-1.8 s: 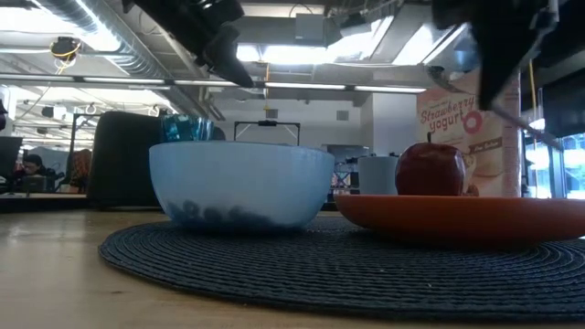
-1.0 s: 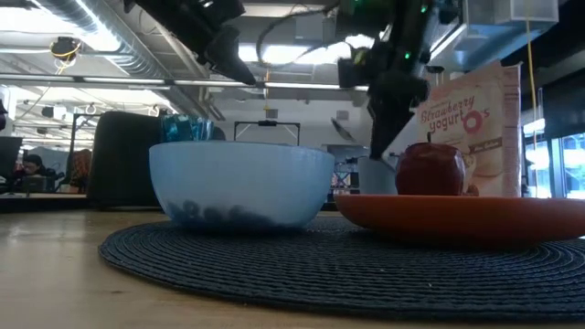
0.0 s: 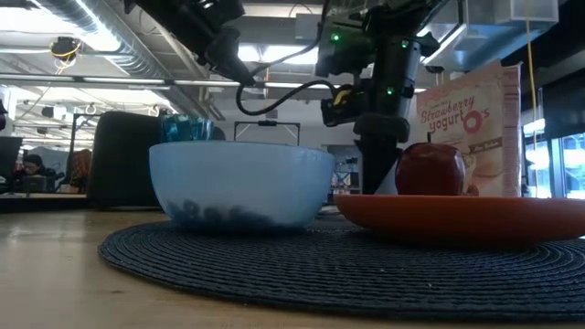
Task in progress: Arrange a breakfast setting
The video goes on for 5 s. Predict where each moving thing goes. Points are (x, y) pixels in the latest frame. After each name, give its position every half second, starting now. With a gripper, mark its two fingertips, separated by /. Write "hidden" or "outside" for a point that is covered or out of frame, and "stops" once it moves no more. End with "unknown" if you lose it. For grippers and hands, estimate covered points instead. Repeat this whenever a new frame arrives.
spoon with lilac handle: (356, 216) (356, 216) (356, 216) (356, 216) (356, 216) (356, 216) (352, 197) (346, 166) (341, 81) (341, 65) (341, 63)
robot's left gripper: (251, 83)/(254, 84) (241, 83)/(244, 84) (224, 80)/(226, 79) (226, 82)/(229, 82) (227, 82)/(229, 82) (227, 82)/(230, 81) (227, 82)/(230, 81) (239, 78)/(242, 77) (274, 61)/(272, 64) (287, 31)/(284, 34) (293, 37)/(290, 41)
robot's right gripper: (367, 196)/(368, 194) (344, 123)/(350, 124) (342, 112)/(350, 119) (344, 180)/(349, 182) (348, 203)/(351, 203) (348, 214)/(352, 213) (346, 217)/(347, 217) (336, 167)/(336, 167) (321, 72)/(321, 73) (319, 52)/(319, 53) (320, 49)/(320, 49)

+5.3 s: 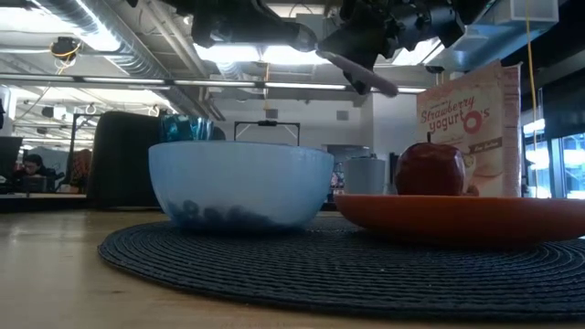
spoon with lilac handle: (342, 62) (340, 64) (340, 65) (332, 88) (337, 107) (341, 105) (343, 104) (345, 98) (345, 96) (344, 103) (344, 108)
robot's left gripper: (296, 36)/(295, 37) (296, 34)/(296, 34) (296, 37)/(296, 37) (290, 66)/(290, 66) (292, 100)/(293, 100) (299, 96)/(299, 96) (300, 95)/(300, 94) (304, 89)/(304, 88) (301, 93)/(301, 92) (301, 93)/(301, 92) (302, 92)/(306, 84)
robot's right gripper: (321, 49)/(320, 50) (318, 46)/(316, 55) (338, 37)/(334, 53) (349, 62)/(350, 72) (328, 74)/(332, 69) (329, 108)/(333, 99) (332, 105)/(334, 102) (336, 109)/(339, 101) (335, 107)/(336, 103) (334, 107)/(335, 106) (336, 119)/(336, 118)

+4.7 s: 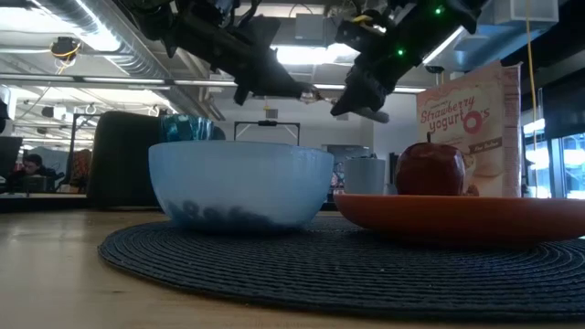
spoon with lilac handle: (343, 106) (345, 110) (348, 145) (351, 194) (350, 215) stops
red apple: (431, 177) (431, 177) (431, 177) (430, 177) (427, 177) (435, 178) (478, 181) (513, 184) stops
teal faceted glass: (187, 162) (187, 162) (187, 162) (187, 162) (187, 162) (187, 162) (187, 162) (187, 162) (187, 162) (187, 162) (199, 152)
robot's left gripper: (301, 93)/(302, 92) (300, 93)/(306, 84) (290, 59)/(293, 50) (290, 57)/(293, 50) (288, 60)/(292, 53) (288, 60)/(292, 53) (287, 62)/(291, 56) (283, 70)/(287, 65) (218, 92)/(219, 90) (205, 114)/(208, 113) (205, 138)/(206, 138)
robot's right gripper: (332, 113)/(333, 112) (337, 119)/(337, 118) (349, 155)/(349, 156) (355, 195)/(355, 195) (356, 211)/(356, 212) (355, 211)/(355, 213) (350, 193)/(352, 193) (346, 125)/(349, 129) (349, 93)/(352, 94) (326, 69)/(327, 77) (326, 69)/(328, 77)

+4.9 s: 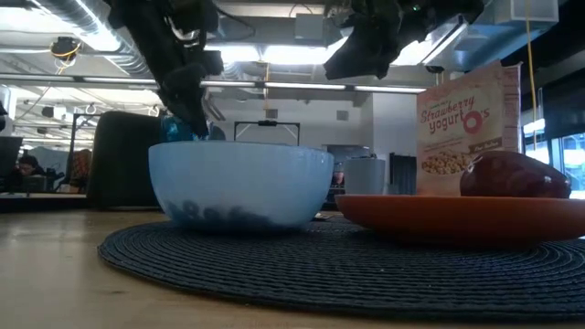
teal faceted glass: (187, 162) (246, 115) (304, 114) (341, 134) (344, 151) (333, 154) stops
robot's left gripper: (205, 136)/(207, 135) (231, 104)/(231, 104) (303, 85)/(303, 85) (339, 103)/(339, 103) (338, 118)/(337, 117) (326, 121)/(325, 121) (329, 117)/(326, 115) (322, 82)/(315, 77) outside (258, 31)/(258, 21) (197, 32)/(194, 22)
robot's right gripper: (326, 68)/(328, 76) (358, 45)/(362, 53) (394, 36)/(397, 42) (413, 40)/(418, 44) (414, 41)/(418, 45) (414, 42)/(419, 46) (414, 42)/(419, 46) (419, 49)/(426, 50) outside (405, 15)/(398, 28) (450, 9)/(449, 10)

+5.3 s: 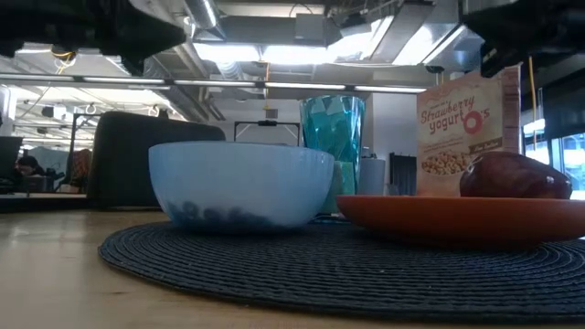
robot's left gripper: (186, 36)/(184, 31) (180, 49)/(180, 49) (168, 61)/(167, 61) (154, 60)/(154, 59) (154, 67)/(153, 67) (153, 83)/(153, 83) (154, 84)/(154, 84) (157, 84)/(157, 83) (156, 94)/(156, 94) (158, 99)/(158, 98) (158, 99)/(158, 99)
robot's right gripper: (463, 19)/(463, 19) (458, 50)/(458, 50) (455, 65)/(455, 65) (466, 60)/(466, 60) (463, 78)/(463, 78) (463, 85)/(463, 85) stops

